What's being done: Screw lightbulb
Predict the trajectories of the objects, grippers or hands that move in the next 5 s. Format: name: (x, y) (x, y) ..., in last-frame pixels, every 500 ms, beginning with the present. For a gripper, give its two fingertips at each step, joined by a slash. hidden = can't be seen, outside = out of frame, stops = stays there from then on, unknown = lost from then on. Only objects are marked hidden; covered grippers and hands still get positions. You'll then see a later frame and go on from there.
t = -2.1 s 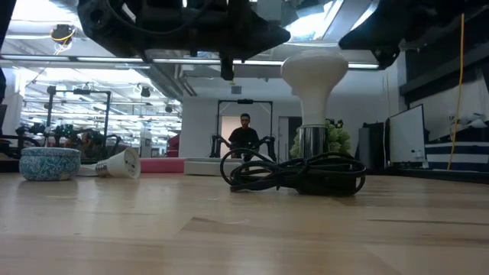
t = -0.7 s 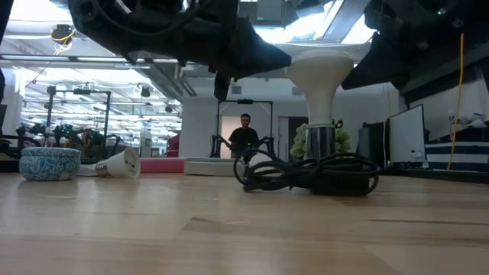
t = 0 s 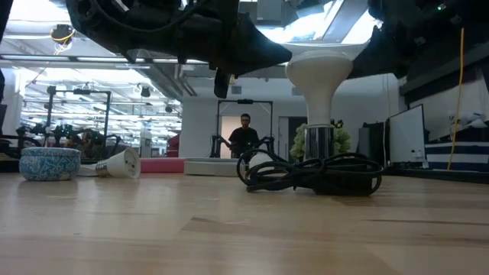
large white flood lightbulb: (319, 89) (321, 89) (321, 89) (321, 89) (318, 90) (308, 93) (305, 95) (308, 95) (308, 95) (312, 92) (314, 91)
chrome lamp socket with black cord: (315, 166) (315, 166) (315, 166) (315, 166) (319, 166) (328, 167) stops
robot's left gripper: (290, 58)/(290, 58) (290, 46)/(290, 46) (284, 67)/(284, 67) (284, 71)/(284, 71) (288, 65)/(288, 65) (290, 60)/(290, 60) (292, 43)/(292, 43) (288, 28)/(289, 28) (286, 63)/(286, 63) (292, 73)/(293, 73) (293, 74)/(293, 74)
robot's right gripper: (341, 78)/(341, 78) (356, 45)/(356, 46) (349, 62)/(349, 62) (345, 63)/(345, 63) (341, 69)/(341, 69) (338, 78)/(338, 78) (332, 82)/(332, 82) (343, 72)/(343, 72) (348, 55)/(348, 55) (340, 64)/(340, 64) (347, 69)/(347, 70)

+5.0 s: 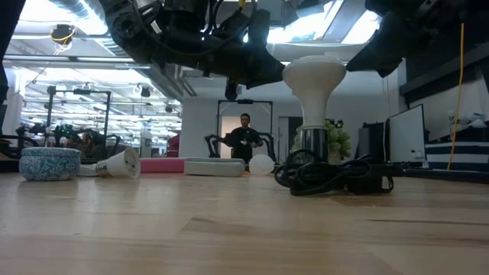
large white flood lightbulb: (314, 91) (314, 91) (318, 91) (322, 91) (320, 91) (314, 92) (307, 93) (301, 95) (300, 94) (288, 112) (262, 144)
chrome lamp socket with black cord: (331, 167) (331, 167) (332, 167) (336, 167) (339, 167) (339, 167) (340, 167) (340, 167) (342, 167) (346, 167) (350, 167)
robot's left gripper: (293, 74)/(293, 74) (293, 74)/(293, 74) (297, 66)/(297, 66) stops
robot's right gripper: (347, 69)/(347, 70) (343, 74)/(343, 74) (346, 83)/(346, 83) (344, 84)/(344, 84) (341, 80)/(342, 80) (343, 82)/(343, 82) (344, 82)/(344, 82) (346, 93)/(345, 95) (322, 98)/(324, 108) (306, 127)/(313, 133) (305, 123)/(306, 124)

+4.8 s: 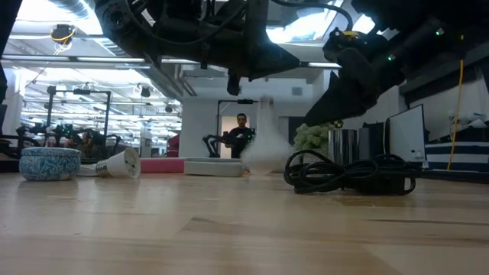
large white flood lightbulb: (267, 143) (254, 145) (242, 147) stops
robot's left gripper: (298, 63)/(298, 63) (295, 46)/(295, 46) outside outside outside outside (141, 42)/(141, 42) (136, 62)/(136, 62) (126, 105)/(125, 105) (118, 115)/(118, 115) (121, 74)/(121, 74)
robot's right gripper: (304, 123)/(307, 125) (304, 122)/(305, 122) (299, 86)/(299, 86) (341, 2)/(341, 3) outside outside (394, 63)/(392, 65) (397, 95)/(396, 96) (404, 120)/(402, 121) (403, 106)/(401, 107) (404, 69)/(402, 71)

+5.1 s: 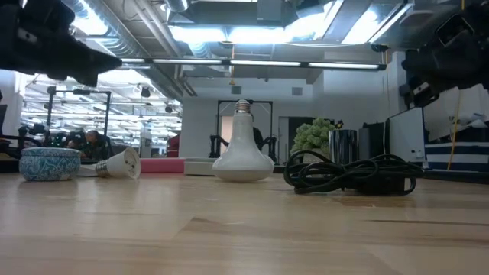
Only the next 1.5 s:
robot's left gripper: (120, 66)/(120, 66) (119, 55)/(119, 55) stops

